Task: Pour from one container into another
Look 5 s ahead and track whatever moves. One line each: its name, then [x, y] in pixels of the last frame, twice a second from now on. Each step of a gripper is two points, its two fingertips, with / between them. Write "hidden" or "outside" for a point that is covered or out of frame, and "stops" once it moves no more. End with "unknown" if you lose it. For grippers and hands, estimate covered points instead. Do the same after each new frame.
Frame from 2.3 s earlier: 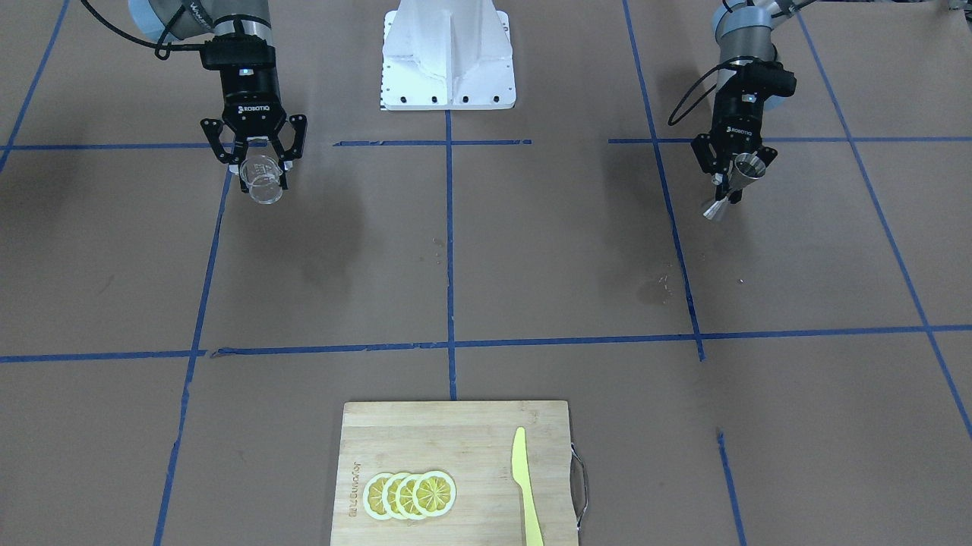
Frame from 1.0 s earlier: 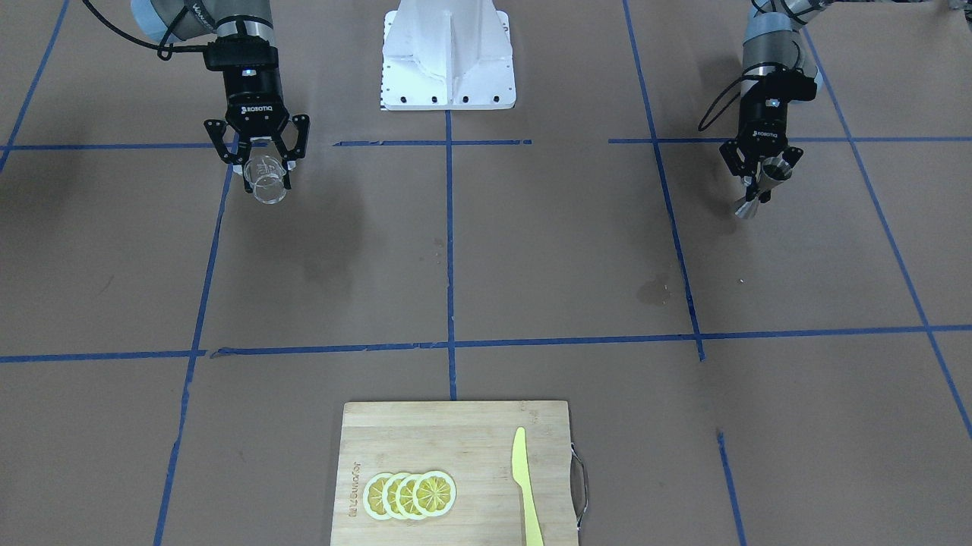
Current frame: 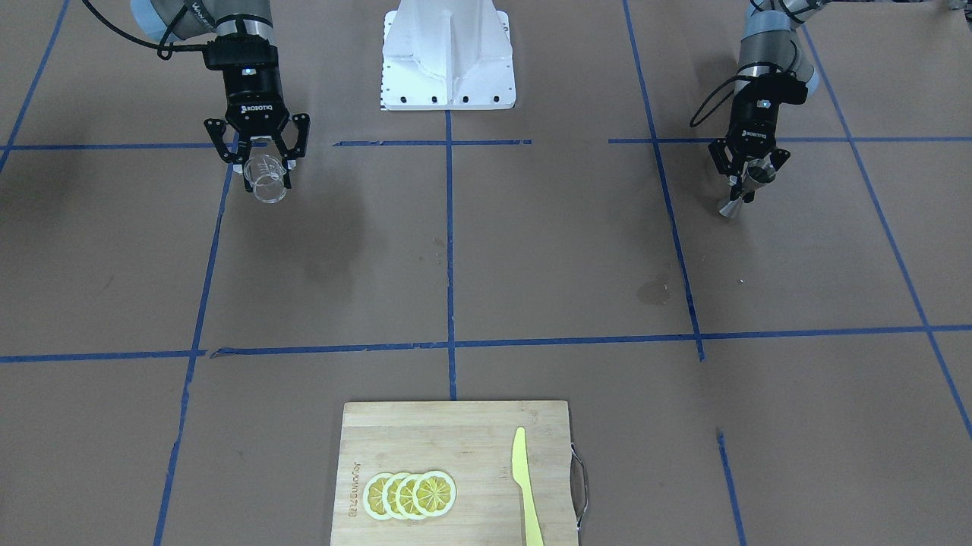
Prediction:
robot's left gripper: [743, 203]/[732, 201] [741, 203]/[730, 201] [738, 204]/[727, 201] [736, 204]/[725, 201] [736, 204]/[725, 201] [754, 201]/[709, 192] [756, 199]/[707, 188] [757, 195]/[709, 183] [751, 189]/[704, 174] [750, 180]/[704, 161] [746, 172]/[703, 151]

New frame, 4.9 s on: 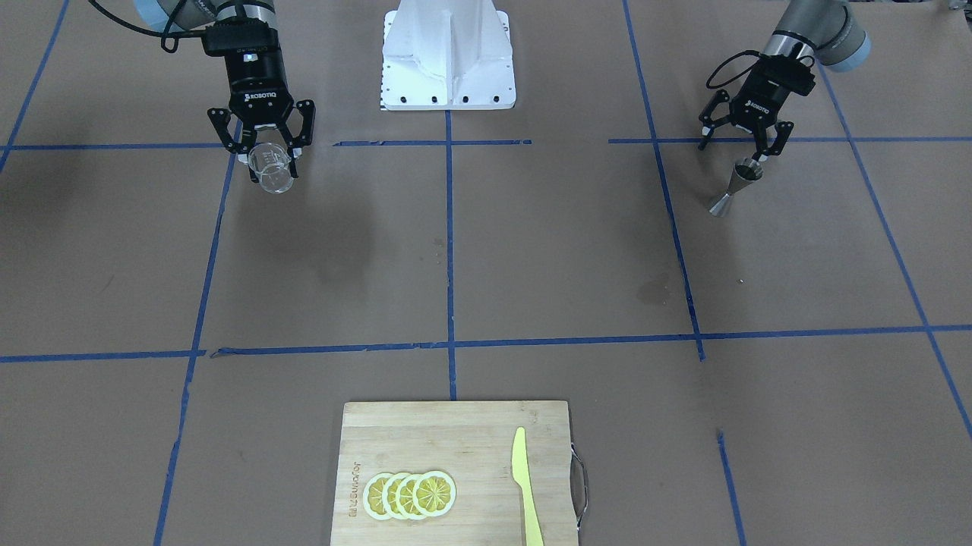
clear glass cup: [272, 167] [270, 173] [269, 179] [264, 187] [242, 207] [219, 222] [218, 223] [219, 223] [220, 223] [213, 223] [205, 223]
robot's left gripper: [744, 173]/[702, 153] [780, 165]/[737, 145] [837, 180]/[790, 164] [903, 240]/[845, 228] outside/[924, 254] outside/[961, 245] outside/[962, 240] stops
robot's right gripper: [294, 186]/[258, 192] [294, 187]/[258, 192] [292, 192]/[257, 197] [288, 206]/[254, 211] [265, 230]/[234, 234] [237, 250]/[208, 253] [240, 249]/[211, 253] [242, 248]/[213, 252] [241, 249]/[211, 253] [238, 250]/[208, 254] [244, 246]/[199, 251]

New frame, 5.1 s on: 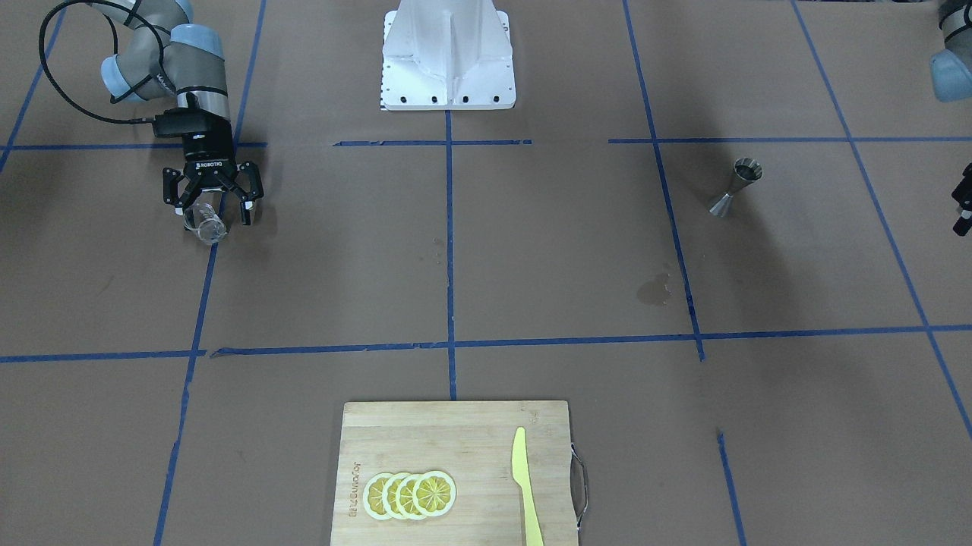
robot's left gripper: outside/[962, 235] outside/[962, 235] outside/[962, 235] outside/[961, 236] outside/[958, 236] outside/[945, 231] outside/[942, 221] outside/[953, 197] outside/[951, 176] outside/[958, 169] outside
robot's right gripper: [246, 244]/[197, 250] [248, 240]/[193, 247] [244, 214]/[192, 225] [218, 187]/[166, 200] [167, 200]/[110, 210] [79, 226]/[17, 237] outside outside outside outside outside

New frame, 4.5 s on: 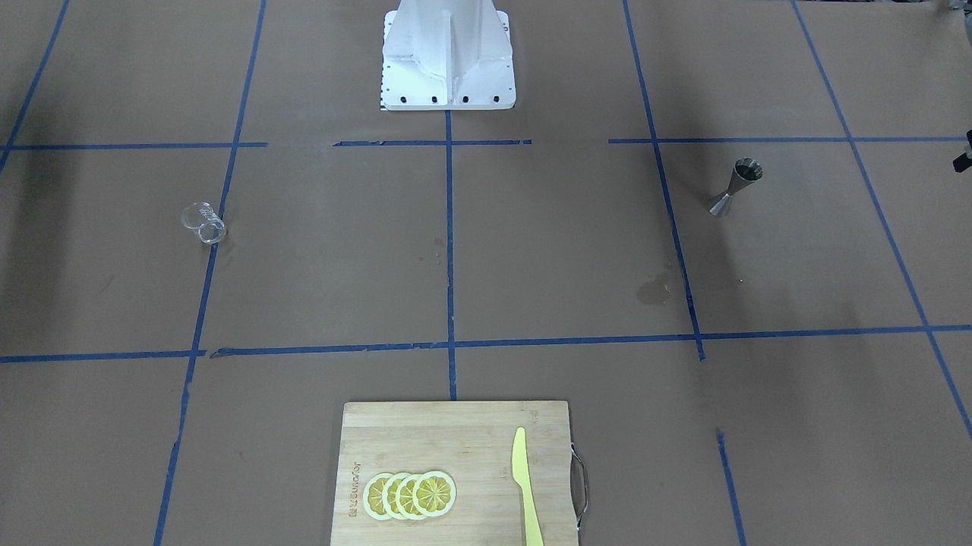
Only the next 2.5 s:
robot's left gripper: outside/[958, 169] outside outside outside outside outside

